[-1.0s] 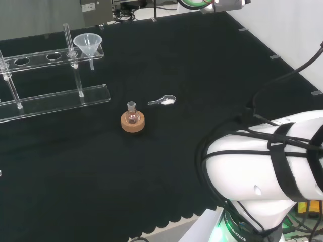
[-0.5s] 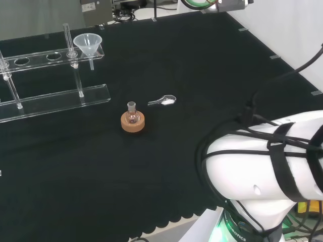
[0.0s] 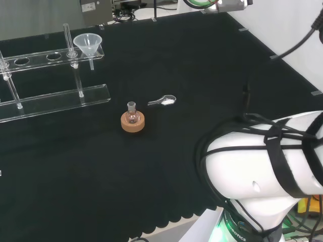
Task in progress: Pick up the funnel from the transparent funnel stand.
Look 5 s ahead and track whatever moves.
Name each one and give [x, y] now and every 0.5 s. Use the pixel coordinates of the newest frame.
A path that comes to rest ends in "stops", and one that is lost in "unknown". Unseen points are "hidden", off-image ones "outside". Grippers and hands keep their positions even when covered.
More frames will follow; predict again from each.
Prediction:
robot's hand: outside outside outside outside outside [90, 11] [85, 21] [92, 28] [94, 28] [88, 29] [85, 32]

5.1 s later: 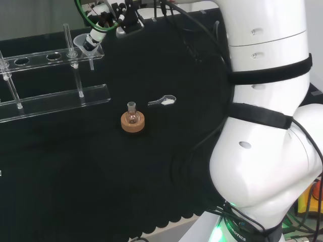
translucent plastic funnel: [88, 46] [88, 46] [88, 46] [88, 46] [88, 46] [88, 46] [88, 45] [87, 42] [83, 25] [92, 17] [97, 21]
robot's hand: [85, 32] [81, 34] [77, 35] [77, 38] [76, 38] [74, 40] [79, 42] [71, 41] [72, 25] [80, 14] [86, 18]

